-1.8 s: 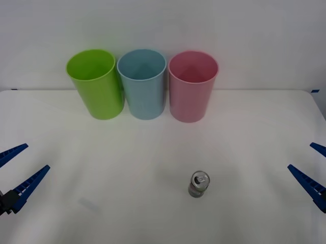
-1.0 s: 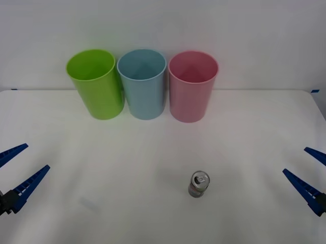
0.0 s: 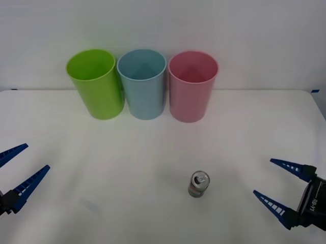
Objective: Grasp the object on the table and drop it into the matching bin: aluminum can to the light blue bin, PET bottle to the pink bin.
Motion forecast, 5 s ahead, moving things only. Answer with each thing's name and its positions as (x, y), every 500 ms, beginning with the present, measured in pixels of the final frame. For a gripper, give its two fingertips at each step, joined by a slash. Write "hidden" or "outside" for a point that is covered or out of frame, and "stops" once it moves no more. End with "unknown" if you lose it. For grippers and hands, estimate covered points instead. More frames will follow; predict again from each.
aluminum soda can: (199, 184) (199, 184) (199, 184) (199, 184) (199, 184) (199, 184) (199, 184) (199, 184) (199, 178) (199, 172) (201, 158)
right gripper: (270, 160)/(254, 191) (252, 167)/(238, 199) (234, 170)/(221, 201) (220, 171)/(206, 201) (207, 171)/(192, 200) (197, 169)/(180, 198) (195, 168)/(178, 196) (191, 173)/(182, 188) (192, 169)/(185, 181) (194, 163)/(187, 174) (196, 150)/(187, 160)

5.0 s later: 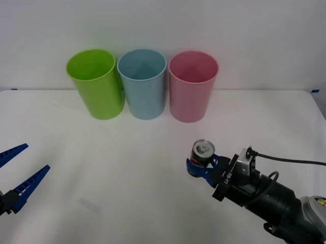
aluminum soda can: (201, 158) (203, 131) (188, 97) (172, 63) (153, 47) (135, 32) (147, 29) (147, 31) (145, 33) hidden hidden
right gripper: (196, 150)/(187, 160) (198, 123)/(187, 132) (184, 89)/(173, 98) (168, 56)/(158, 65) (150, 41)/(140, 48) (134, 27)/(123, 33) (146, 23)/(136, 30) (146, 26)/(136, 33) (144, 27)/(134, 34) (149, 25)/(125, 38) (148, 28)/(119, 44)

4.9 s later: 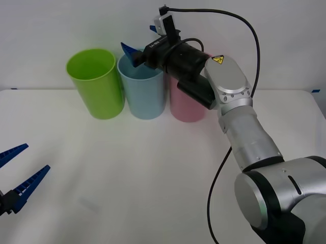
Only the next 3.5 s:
right gripper: (150, 26)/(121, 43) (134, 35)/(104, 55) (157, 59)/(131, 83) (183, 85)/(161, 112) (216, 110)/(197, 139) (236, 131)/(217, 161) (254, 152)/(234, 180) (265, 164)/(244, 191)

